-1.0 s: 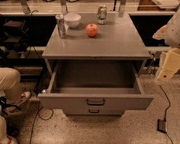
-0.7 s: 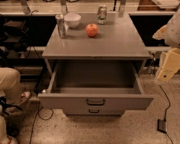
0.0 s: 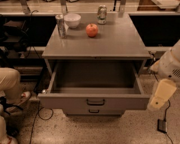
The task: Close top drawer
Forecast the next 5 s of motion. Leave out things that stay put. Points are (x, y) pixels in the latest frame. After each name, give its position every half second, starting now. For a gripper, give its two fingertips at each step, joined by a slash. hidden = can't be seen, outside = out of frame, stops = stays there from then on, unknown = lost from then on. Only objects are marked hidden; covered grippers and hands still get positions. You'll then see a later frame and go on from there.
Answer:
grey drawer with black handle: (96, 85) (96, 85) (96, 85) (96, 85) (96, 85) (96, 84) (96, 81) (96, 78) (95, 74) (95, 72) (95, 70)
robot gripper with yellow fingers: (152, 109)/(149, 102) (143, 122)/(142, 114) (137, 121)/(139, 114) (136, 118)/(138, 112) (134, 116)/(136, 111) (132, 110)/(133, 106) (127, 104)/(129, 101) (122, 96)/(124, 94) (117, 90)/(119, 88) (113, 85)/(114, 83) (109, 82)/(111, 80)

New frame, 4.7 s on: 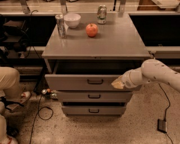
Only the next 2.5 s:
grey drawer with black handle: (95, 71) (95, 69) (95, 68) stops
robot gripper with yellow fingers: (112, 84)/(113, 82) (108, 81)/(110, 79) (108, 80)/(110, 78) (110, 80)/(111, 78) (111, 79)/(113, 77) (117, 80)/(119, 78)

